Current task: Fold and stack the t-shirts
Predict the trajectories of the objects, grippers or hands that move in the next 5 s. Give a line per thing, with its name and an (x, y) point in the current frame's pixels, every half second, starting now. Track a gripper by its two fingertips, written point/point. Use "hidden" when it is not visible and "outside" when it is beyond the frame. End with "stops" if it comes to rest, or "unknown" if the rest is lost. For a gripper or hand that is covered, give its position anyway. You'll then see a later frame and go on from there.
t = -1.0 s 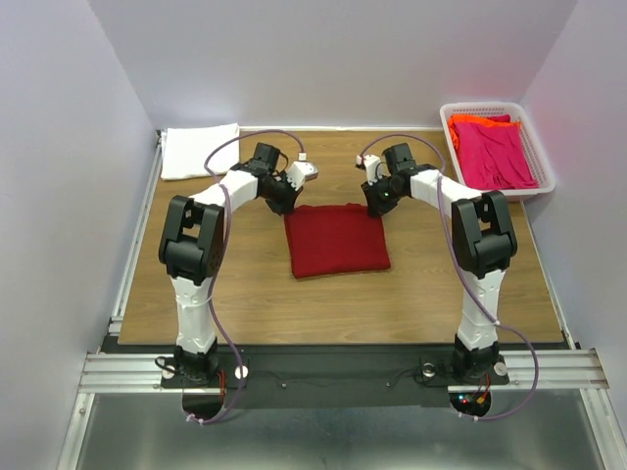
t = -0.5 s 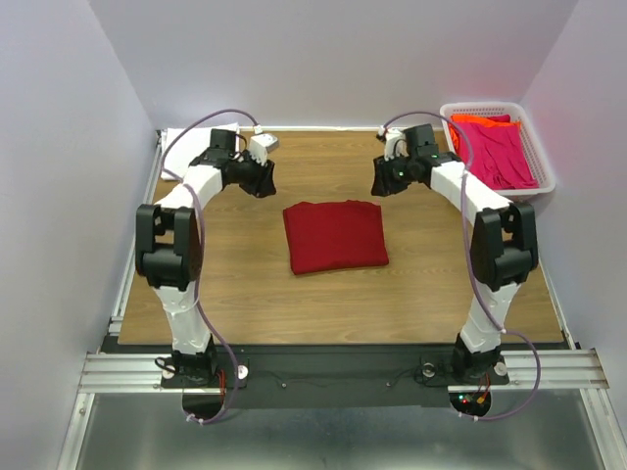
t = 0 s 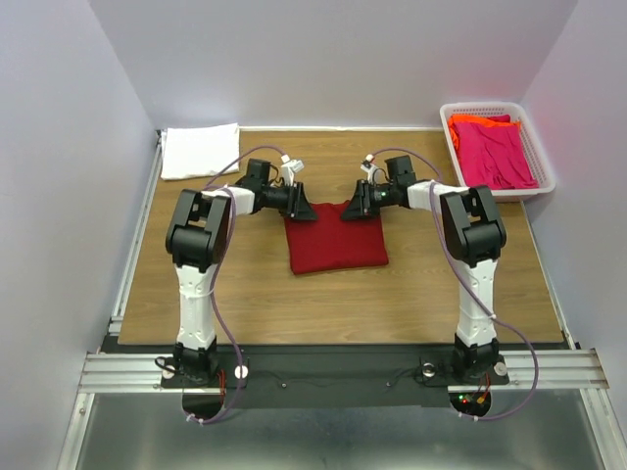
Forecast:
dark red folded t-shirt: (336, 237) (333, 232) (330, 226) (328, 222) (327, 221) (327, 221) (327, 221) (328, 221) (327, 219) (323, 219) (321, 218)
robot's left gripper: (314, 216)/(318, 217) (301, 202)/(305, 203) (308, 235)/(311, 235) (316, 236)/(319, 239) (299, 256)/(302, 255) (239, 210)/(247, 212) (219, 220)/(233, 217) (230, 232)/(244, 225) (264, 226)/(280, 212) (284, 216)/(296, 203) (290, 202)/(293, 199)
robot's right gripper: (343, 217)/(345, 218) (347, 194)/(352, 196) (346, 240)/(350, 242) (336, 238)/(339, 238) (350, 250)/(353, 251) (312, 233)/(320, 225) (287, 257)/(294, 244) (292, 249)/(292, 249) (289, 230)/(289, 230) (283, 219)/(283, 219) (282, 216)/(282, 216)

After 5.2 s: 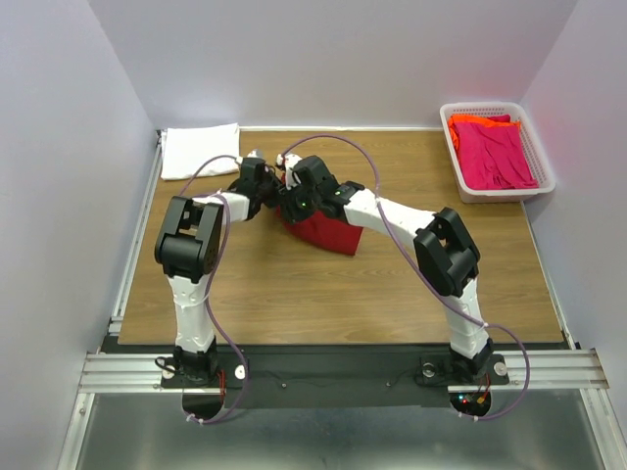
dark red folded t-shirt: (320, 217) (297, 175) (255, 136) (246, 139) (243, 134) (230, 131) (211, 137) (203, 148) stops
robot's left gripper: (292, 193)/(292, 193) (275, 146)/(275, 146) (240, 105)/(240, 105) (234, 104)/(234, 104) (231, 99)/(231, 99) (216, 96)/(216, 96) (184, 115)/(184, 115) (185, 137)/(185, 137) (155, 127)/(179, 132) (142, 98)/(157, 102) (192, 156)/(220, 165)
robot's right gripper: (280, 217)/(288, 212) (318, 210)/(342, 199) (321, 215)/(345, 203) (320, 215)/(344, 204) (320, 216)/(343, 204) (319, 217)/(342, 205) (319, 223)/(341, 212) (319, 225)/(341, 214) (320, 227)/(342, 216) (324, 228)/(345, 218) (381, 207)/(405, 206)

